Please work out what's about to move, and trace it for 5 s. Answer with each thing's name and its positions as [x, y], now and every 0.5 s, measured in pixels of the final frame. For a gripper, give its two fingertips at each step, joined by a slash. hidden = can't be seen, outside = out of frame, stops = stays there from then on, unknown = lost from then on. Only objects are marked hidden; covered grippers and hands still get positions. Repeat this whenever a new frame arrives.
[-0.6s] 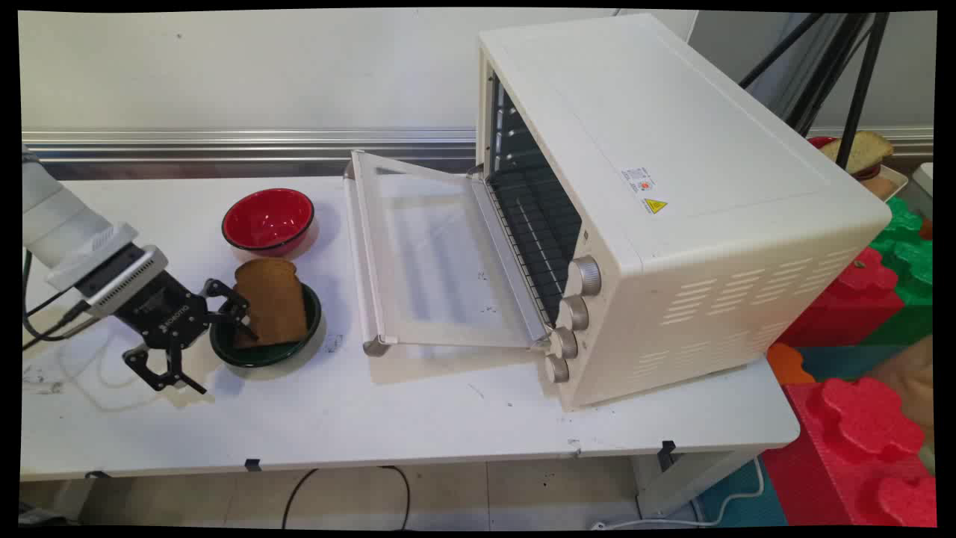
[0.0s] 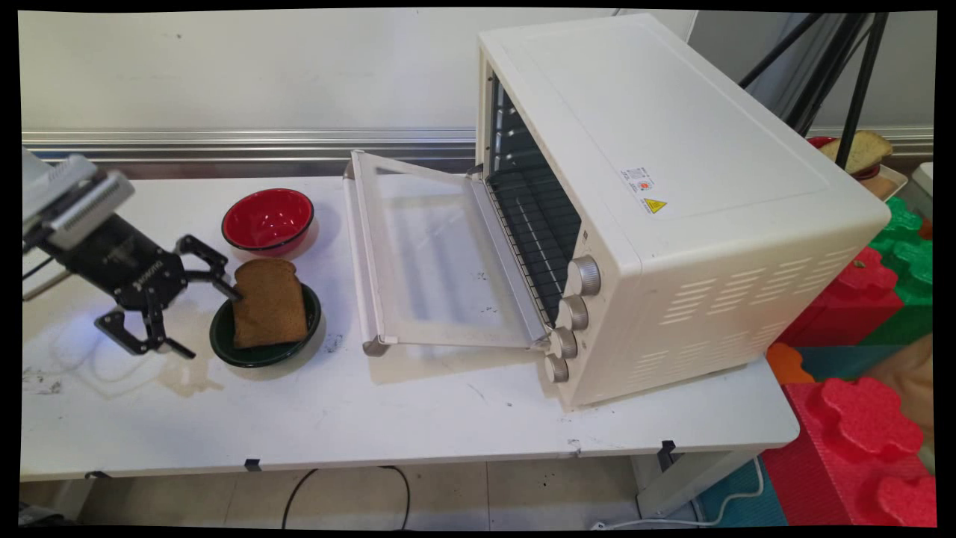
glass oven door with handle: [436, 254] [436, 254] [436, 254] [436, 254] [436, 254] [436, 254] [436, 254] [436, 254] [437, 251] [445, 239] [460, 220]
black two-finger gripper: [239, 299]/[193, 357] [242, 260]/[203, 315] [246, 224]/[214, 276] [257, 215]/[235, 262] [281, 225]/[266, 269] [311, 237]/[300, 281] [338, 249]/[331, 285] [356, 265]/[353, 278] [366, 257]/[364, 265] [387, 238]/[385, 245] [423, 209]/[421, 217]

